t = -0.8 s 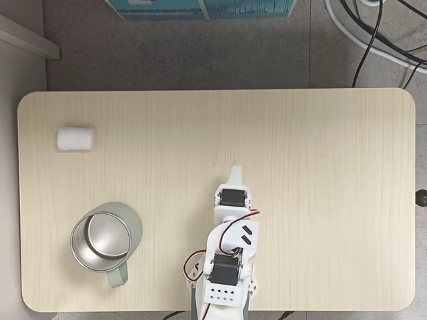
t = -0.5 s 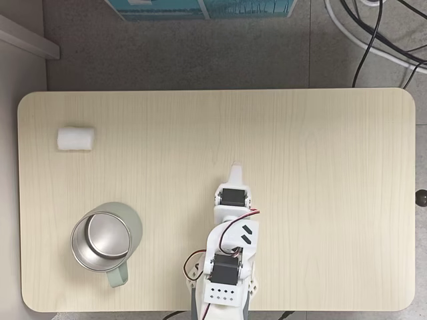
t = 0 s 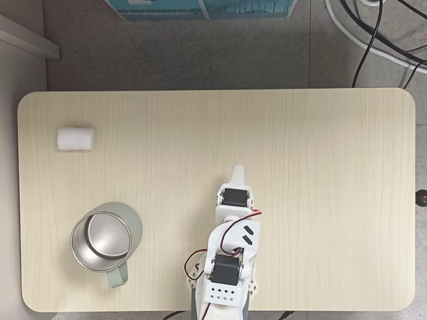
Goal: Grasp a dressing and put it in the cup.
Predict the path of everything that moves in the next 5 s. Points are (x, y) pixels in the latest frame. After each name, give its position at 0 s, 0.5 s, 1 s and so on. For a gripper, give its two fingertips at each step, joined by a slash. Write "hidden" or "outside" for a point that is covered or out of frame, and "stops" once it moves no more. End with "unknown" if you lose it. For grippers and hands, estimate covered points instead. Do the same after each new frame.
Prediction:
white gauze roll: (75, 139) (75, 139) (75, 139) (75, 139) (75, 139) (75, 139) (75, 143) (78, 161) (89, 208) (98, 222) (103, 231)
white robot gripper: (240, 161)/(240, 164) (199, 144)/(199, 148) (158, 127)/(159, 132) (129, 123)/(128, 131) (108, 127)/(103, 139) (86, 131)/(78, 148) (80, 137)/(72, 152) (81, 157)/(74, 168) (92, 204)/(86, 214) (100, 219)/(95, 231) (105, 227)/(100, 241)

